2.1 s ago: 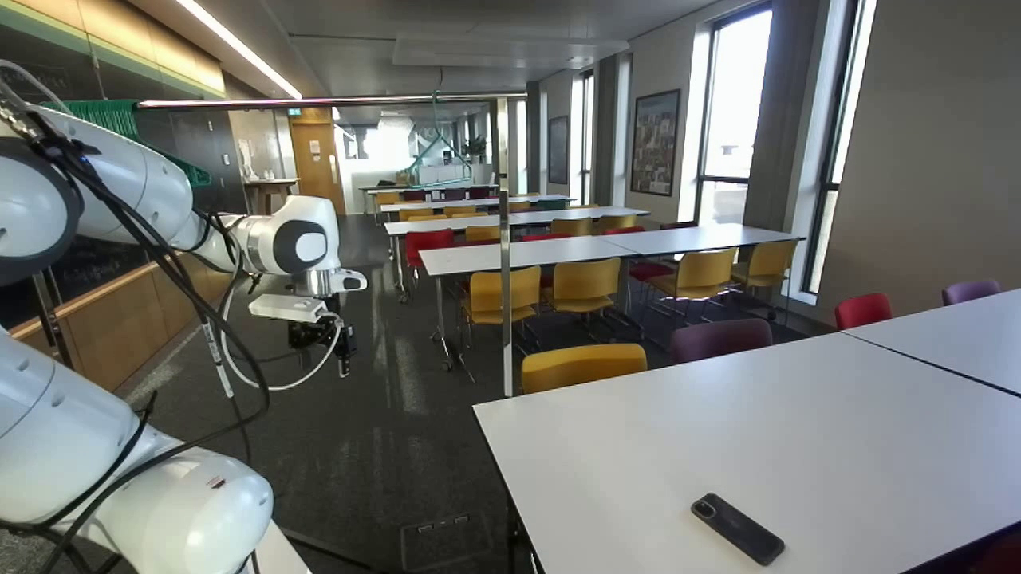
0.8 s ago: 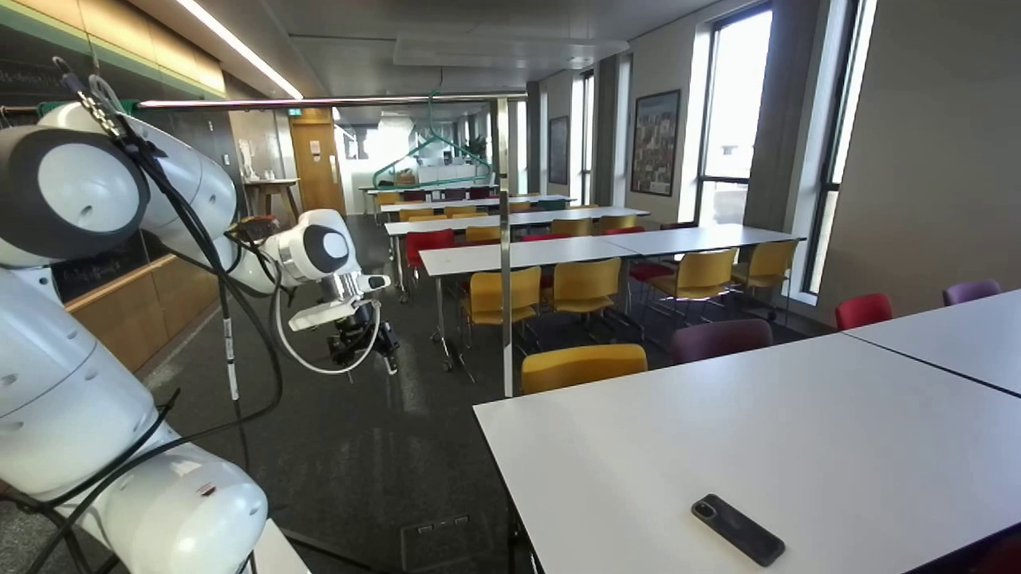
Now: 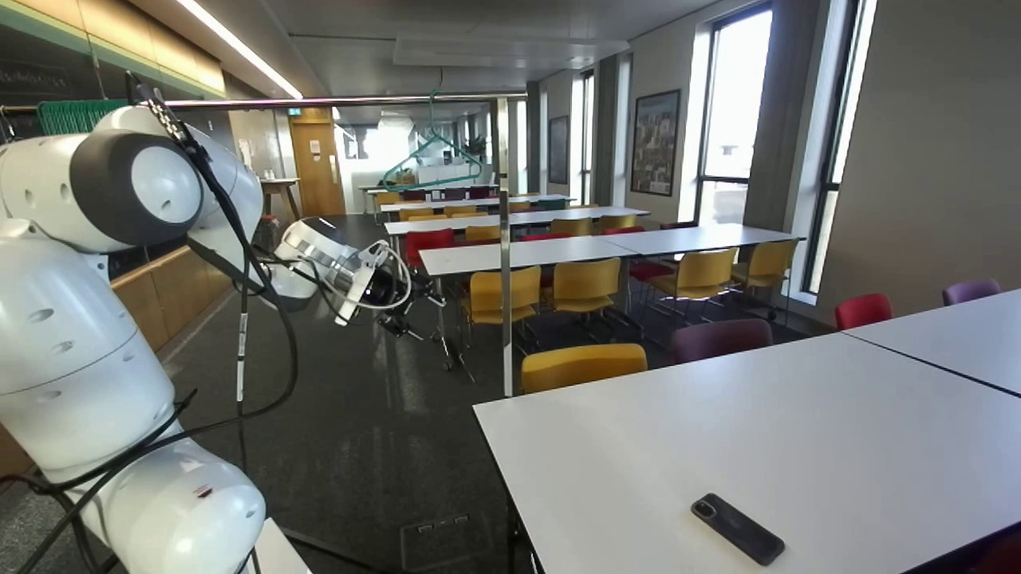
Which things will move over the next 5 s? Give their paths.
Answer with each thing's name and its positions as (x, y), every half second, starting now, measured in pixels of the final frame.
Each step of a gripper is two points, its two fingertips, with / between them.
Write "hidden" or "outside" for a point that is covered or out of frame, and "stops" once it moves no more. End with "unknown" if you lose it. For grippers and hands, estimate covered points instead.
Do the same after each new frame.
gripper: (445, 305)/(426, 335) (450, 289)/(435, 321) (452, 278)/(441, 312) (445, 224)/(447, 262) (431, 194)/(445, 227) (424, 188)/(440, 219) (427, 176)/(443, 207) (434, 173)/(449, 203) (444, 178)/(451, 195) (449, 181)/(455, 194) (452, 191)/(454, 198)

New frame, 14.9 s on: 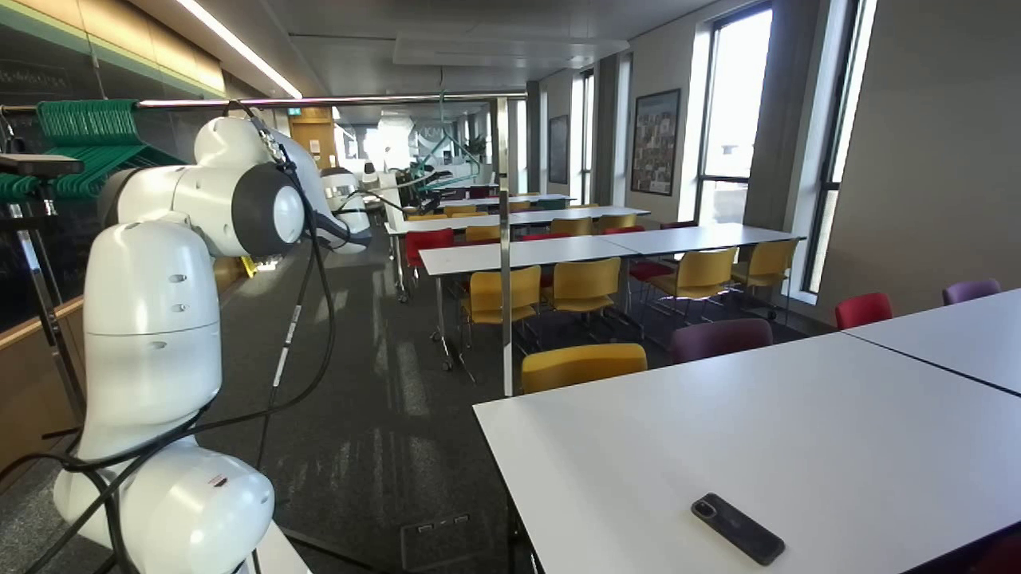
gripper: (452, 174)/(454, 189) (447, 166)/(451, 198) (446, 166)/(451, 199) (448, 167)/(452, 200) (446, 173)/(449, 206) (437, 176)/(440, 208) (437, 175)/(440, 207) (441, 178)/(444, 200) (443, 184)/(444, 188) (443, 184)/(444, 187) (433, 175)/(433, 178)

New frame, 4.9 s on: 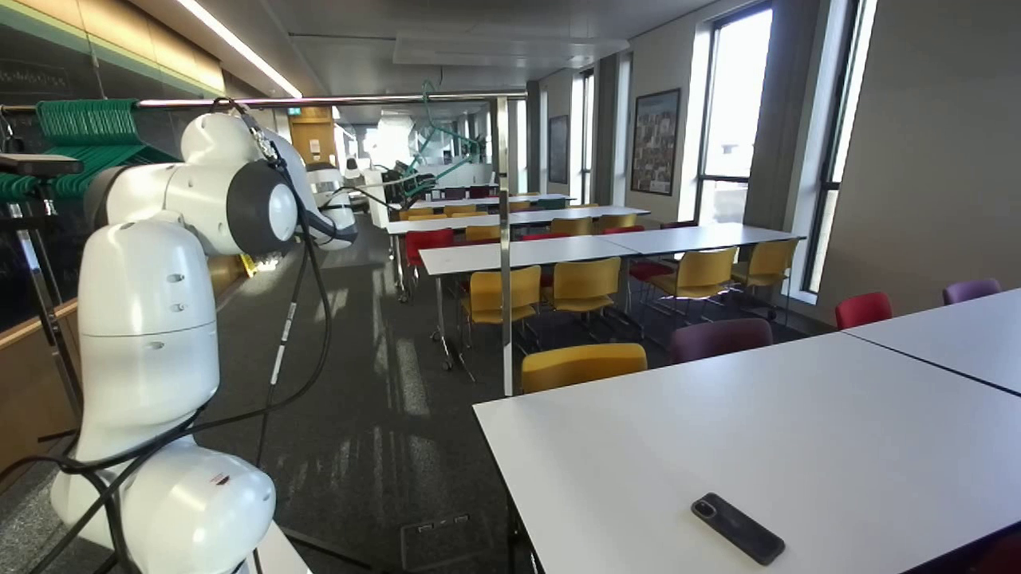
green clothes hanger: (432, 147) (418, 141) (408, 154) (415, 203) (413, 261) (436, 294) (470, 318) (510, 334) (542, 305) (565, 327) (564, 356)
gripper: (435, 178)/(435, 181) (421, 162)/(421, 165) (409, 188)/(409, 192) (408, 228)/(407, 232) (401, 292)/(400, 296) (392, 342)/(390, 345) (423, 360)/(420, 363) (479, 357)/(477, 359) (518, 325)/(516, 326) (529, 337)/(527, 337) (531, 364)/(528, 363)

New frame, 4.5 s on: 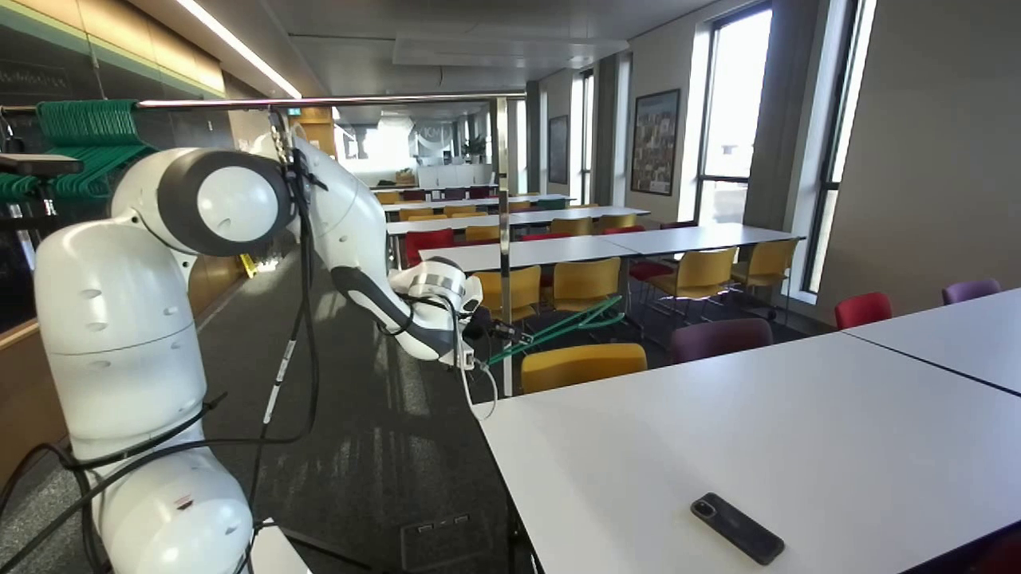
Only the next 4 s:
green clothes hanger: (566, 328) (564, 358) (561, 388) (558, 418) (558, 444) (567, 463) stops
gripper: (530, 340)/(527, 340) (531, 365)/(528, 364) (531, 395)/(528, 395) (529, 422)/(526, 421) (519, 451)/(517, 450) (530, 460)/(527, 459) (548, 446)/(532, 440) (496, 451)/(469, 450) (443, 406)/(411, 411)

